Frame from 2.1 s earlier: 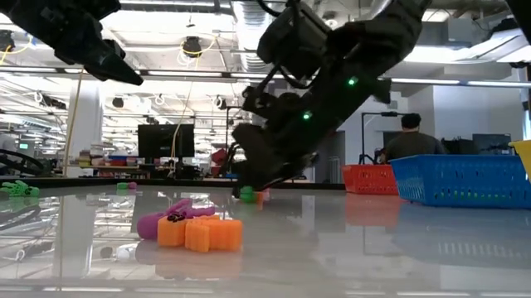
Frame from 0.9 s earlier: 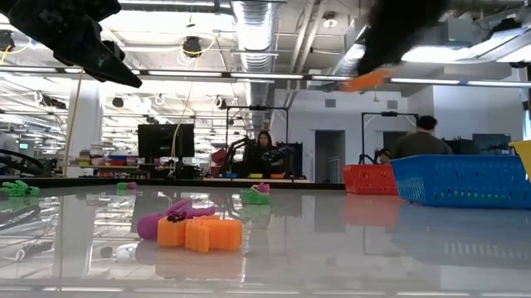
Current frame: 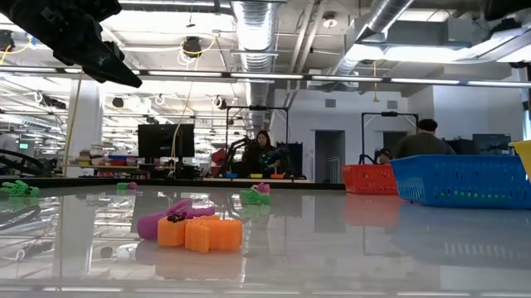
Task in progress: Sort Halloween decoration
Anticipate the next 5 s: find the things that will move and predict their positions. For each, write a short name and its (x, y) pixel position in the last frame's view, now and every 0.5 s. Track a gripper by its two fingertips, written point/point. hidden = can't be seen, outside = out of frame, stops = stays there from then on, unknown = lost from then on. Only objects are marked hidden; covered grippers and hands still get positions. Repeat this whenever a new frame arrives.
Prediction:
robot's left gripper: (141, 81)/(134, 76) (141, 81)/(134, 76) (126, 90)/(114, 84) (93, 97)/(75, 84) outside outside outside outside outside outside (42, 34)/(38, 34)
robot's right gripper: outside (433, 27)/(416, 58) outside/(158, 5) (6, 102)/(32, 112) (36, 99)/(56, 109) (37, 105)/(56, 115) (42, 113)/(61, 122) (53, 125)/(70, 132) (53, 125)/(70, 133) (40, 111)/(59, 120) (38, 106)/(58, 115)

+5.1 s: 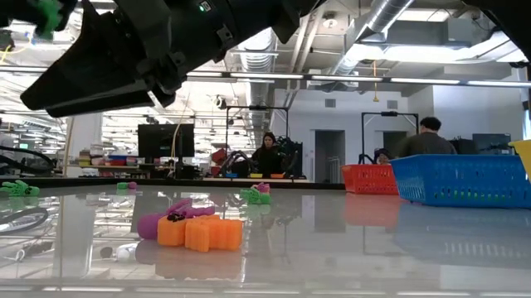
green skeleton hand toy: (48, 16) (62, 16) (75, 16) (80, 16) (83, 16) (80, 15) (93, 16) (103, 12) (109, 9) hidden hidden
robot's left gripper: (52, 18)/(47, 17) (63, 16)/(59, 14) (83, 11)/(79, 9) (80, 14)/(77, 12) (89, 13)/(86, 11) (81, 11)/(79, 8) (100, 18)/(98, 15) outside (118, 1)/outside outside outside
robot's right gripper: (32, 99)/(53, 108) (34, 95)/(55, 105) (46, 83)/(68, 89) (98, 96)/(114, 92) outside outside outside outside (96, 1)/outside (103, 0)/outside (108, 2)/outside

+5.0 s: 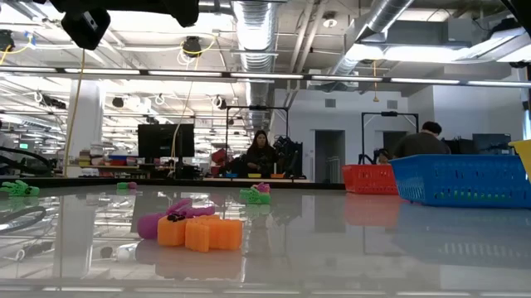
robot's left gripper: outside outside outside outside outside outside outside (124, 26)/(116, 7) (126, 38)/(118, 21) (127, 47)/(119, 32) (128, 54)/(121, 42)
robot's right gripper: (108, 2)/outside (113, 6)/outside (112, 4)/outside (114, 1)/outside (116, 1)/outside (120, 2)/outside (119, 1)/outside (139, 35)/(141, 23) (219, 123)/(218, 115) (317, 162)/(315, 159) (363, 135)/(364, 137)

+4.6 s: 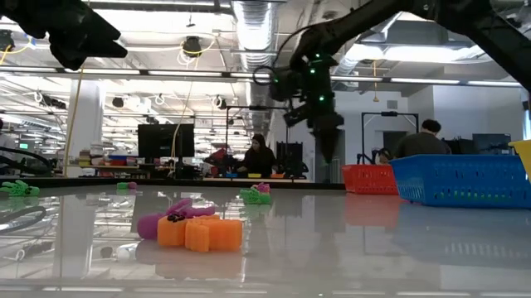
robot's left gripper: (127, 48)/(119, 34) (129, 55)/(121, 44) (138, 45)/(132, 33) (160, 24)/(149, 8) (155, 40)/(143, 26) (143, 63)/(123, 51) (125, 150)/(124, 150) outside outside outside outside
robot's right gripper: (330, 161)/(328, 160) (367, 127)/(369, 129) (459, 131)/(460, 134) (491, 154)/(487, 157) (484, 152)/(483, 157) (438, 133)/(437, 149) (318, 63)/(318, 76) (262, 39)/(264, 49) (254, 11)/(256, 28) (258, 6)/(258, 24) (259, 3)/(259, 22)

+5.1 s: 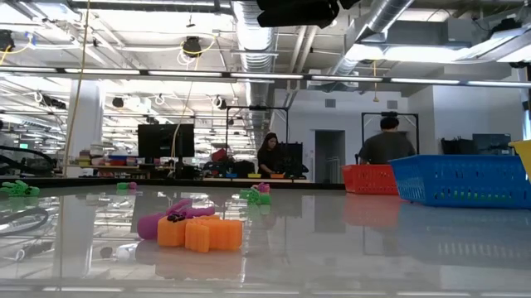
purple plastic toy: hidden hidden hidden (66, 55) (172, 19) (225, 14) (233, 36) hidden (237, 60) (316, 109) hidden
robot's left gripper: outside outside outside (83, 46)/(80, 46) (208, 8)/(207, 7) (233, 5)/(231, 4) (237, 18)/(236, 17) (236, 32)/(235, 31) (242, 57)/(236, 51) (213, 86)/(201, 75) (193, 85)/(180, 72)
robot's right gripper: (259, 3)/(259, 22) (260, 4)/(260, 22) (261, 9)/(261, 26) (351, 60)/(343, 72) (346, 96)/(344, 99) (246, 32)/(251, 54) (220, 36)/(229, 59) (224, 51)/(229, 60) (229, 64)/(230, 66) (306, 112)/(307, 112) (365, 153)/(367, 153)

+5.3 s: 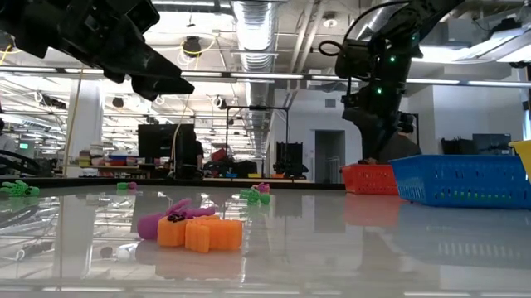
green skeleton hand toy: (19, 190) (19, 190) (19, 190) (19, 190) (19, 190) (16, 190) (12, 190) (26, 167) (64, 110) (101, 53) (123, 19)
robot's left gripper: (192, 87)/(179, 75) (181, 89)/(167, 77) (162, 63)/(138, 46) (145, 99)/(125, 86) (80, 158)/(70, 155) (40, 184)/(23, 190) (7, 193)/outside (35, 191)/(8, 197) (8, 196)/outside (45, 165)/(42, 165) outside
robot's right gripper: (365, 157)/(372, 156) (312, 134)/(325, 139) (265, 124)/(271, 138) (207, 118)/(217, 129) (204, 120)/(216, 128) (204, 120)/(214, 129) (207, 126)/(217, 134) (207, 127)/(217, 135) (207, 127)/(217, 135) (241, 100)/(247, 111) outside

